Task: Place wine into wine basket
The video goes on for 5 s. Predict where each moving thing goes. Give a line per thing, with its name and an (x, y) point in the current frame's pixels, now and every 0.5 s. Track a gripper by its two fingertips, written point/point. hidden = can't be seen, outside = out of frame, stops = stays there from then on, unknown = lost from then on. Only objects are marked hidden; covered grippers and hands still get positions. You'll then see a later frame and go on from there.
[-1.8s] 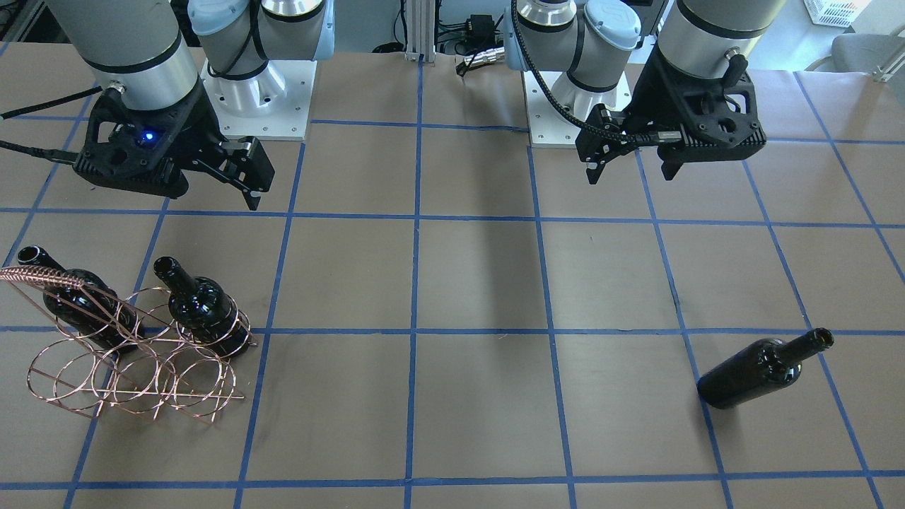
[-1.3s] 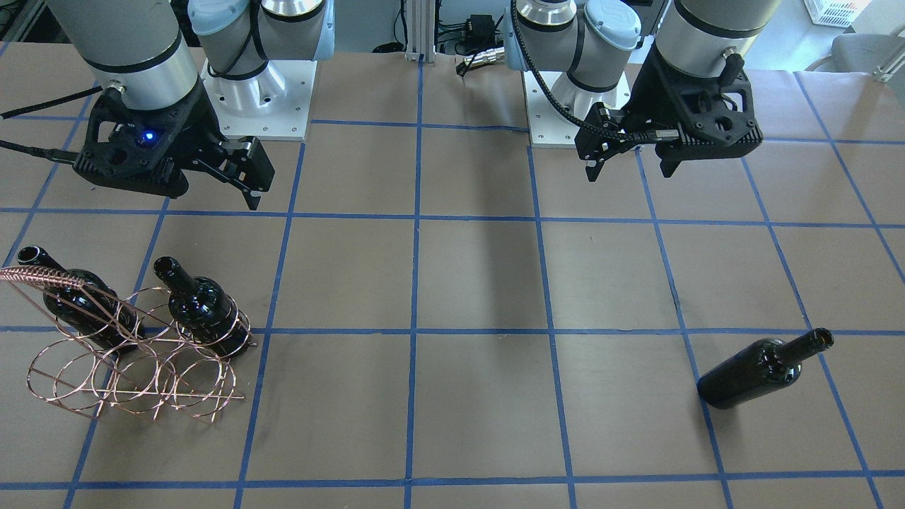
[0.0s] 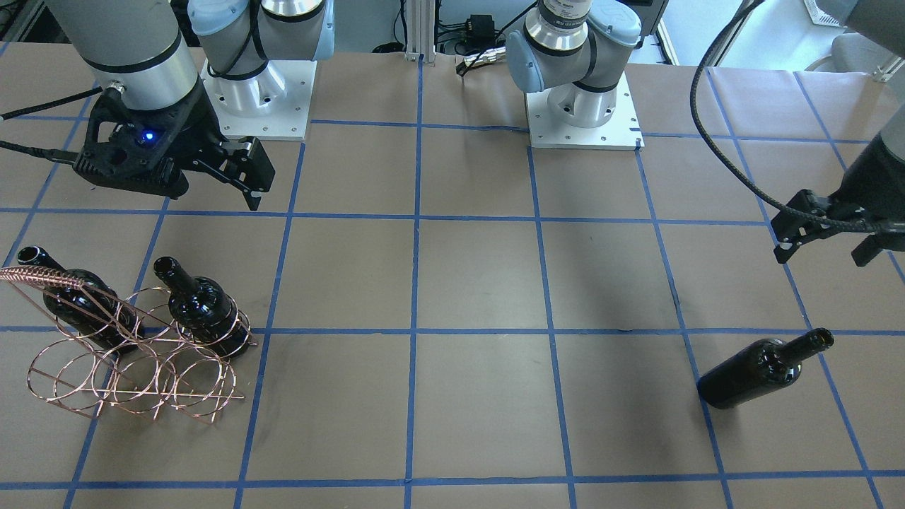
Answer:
dark wine bottle: (756, 372) (756, 372) (756, 372) (756, 372) (756, 372) (758, 372) (760, 372) (762, 372) (721, 345) (668, 311) (607, 284)
robot's left gripper: (850, 260)/(778, 258) (869, 311)/(797, 307) (855, 339)/(787, 333) (845, 346)/(781, 340) (842, 350)/(783, 345) (832, 351)/(782, 346) (825, 351)/(786, 348) (816, 351)/(793, 349) (814, 330)/(791, 329) (729, 276)/(706, 277) (587, 226)/(565, 229)

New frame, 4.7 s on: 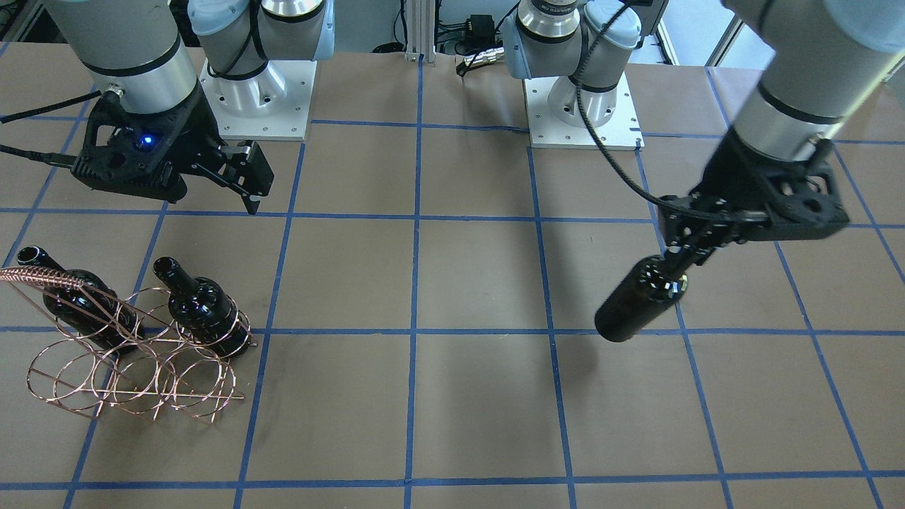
dark wine bottle: (643, 296) (577, 275) (511, 255) (445, 234) (438, 243) (438, 249) stops
robot's left gripper: (664, 250)/(641, 252) (535, 210)/(514, 214) (478, 186)/(459, 194) (459, 194)/(441, 203) (453, 205)/(435, 214) (450, 214)/(432, 222) (453, 217)/(436, 226) (453, 218)/(436, 227) (453, 220)/(435, 229) (461, 214)/(426, 232) (488, 205)/(430, 223)

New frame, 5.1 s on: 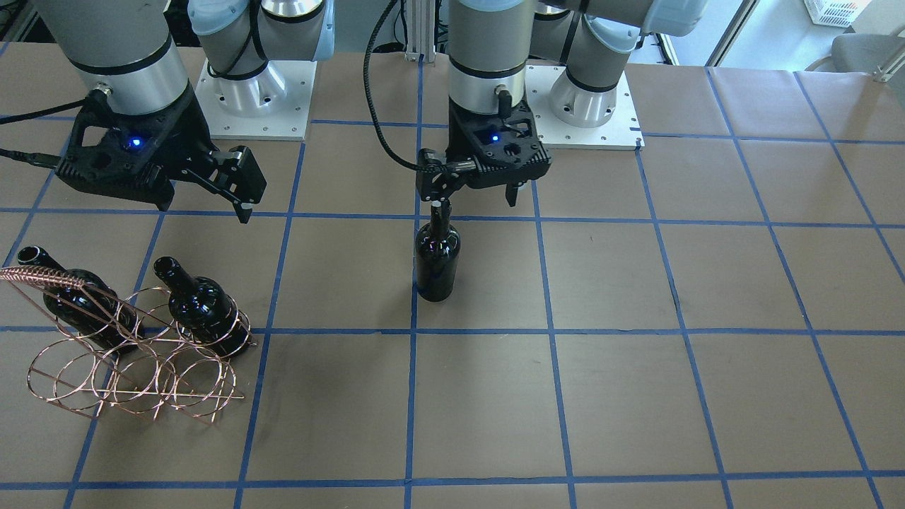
dark wine bottle: (437, 256) (437, 256) (437, 256) (437, 256) (437, 256) (437, 256) (438, 256) (439, 254) (385, 236) (332, 218) (279, 200)
robot's left gripper: (505, 205)/(444, 218) (612, 197)/(541, 197) (687, 182)/(614, 177) (690, 179)/(618, 174) (693, 179)/(621, 174) (692, 179)/(621, 175) (693, 179)/(622, 175) (693, 179)/(622, 175) (691, 178)/(620, 174) (685, 175)/(615, 174) (653, 169)/(584, 172)
robot's right gripper: (249, 223)/(177, 214) (276, 217)/(203, 211) (382, 198)/(313, 198) (459, 198)/(397, 200) (476, 218)/(418, 220) (468, 226)/(424, 227) (465, 226)/(426, 227) (457, 226)/(437, 227) (451, 228)/(430, 229) (396, 218)/(373, 219) (286, 174)/(261, 173)

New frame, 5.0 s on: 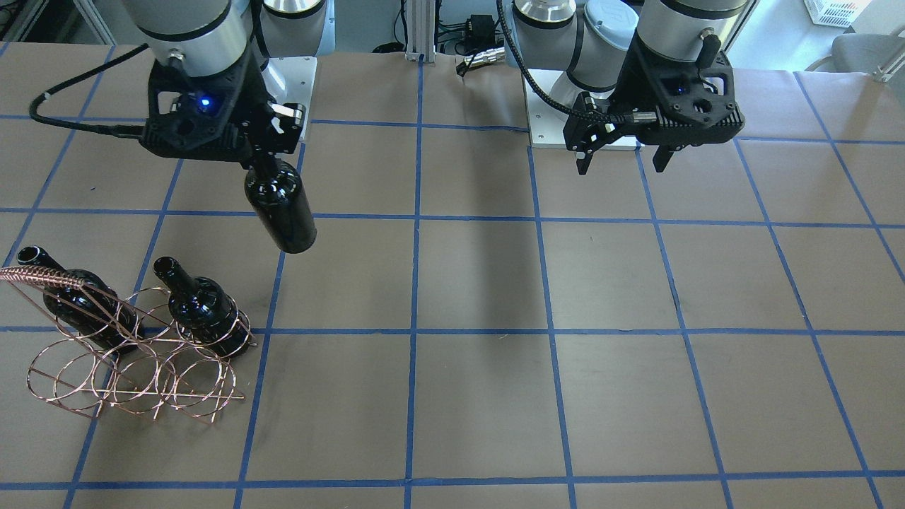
dark wine bottle: (279, 199) (218, 212) (158, 224) (98, 237) (102, 253) (110, 269) (116, 280) (119, 283) (121, 285) (123, 292) (124, 300)
robot's right gripper: (285, 173)/(260, 173) (199, 163)/(172, 163) (128, 175)/(98, 176) (78, 192)/(46, 195) (82, 223)/(51, 227) (86, 242)/(56, 247) (91, 249)/(62, 253) (98, 254)/(69, 258) (106, 263)/(78, 268) (114, 267)/(88, 272) (108, 286)/(81, 291)

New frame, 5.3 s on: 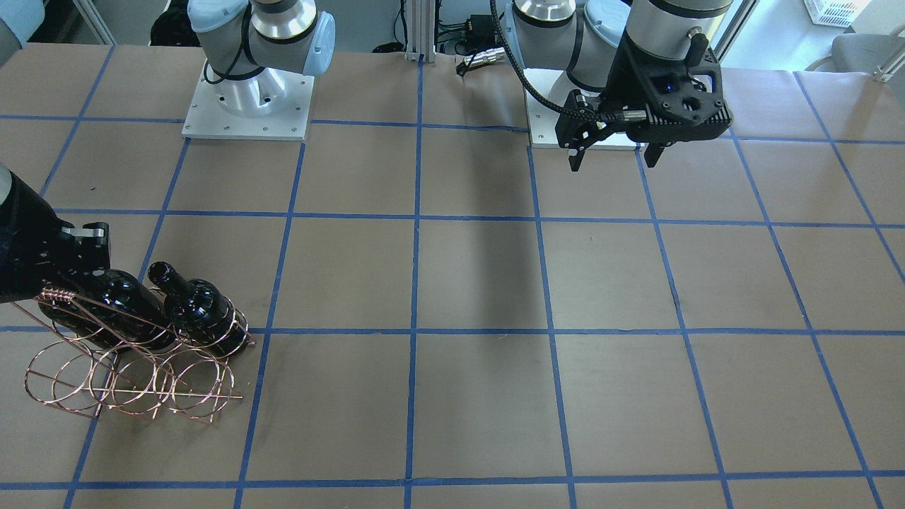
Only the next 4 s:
dark wine bottle: (124, 304) (134, 305) (143, 307) stops
robot's right gripper: (111, 291)/(84, 296) (124, 289)/(98, 294) (133, 289)/(108, 294) (138, 290)/(114, 295) (137, 287)/(107, 292) (130, 262)/(72, 271) (135, 211)/(52, 217) (208, 186)/(129, 186) (252, 179)/(175, 180)

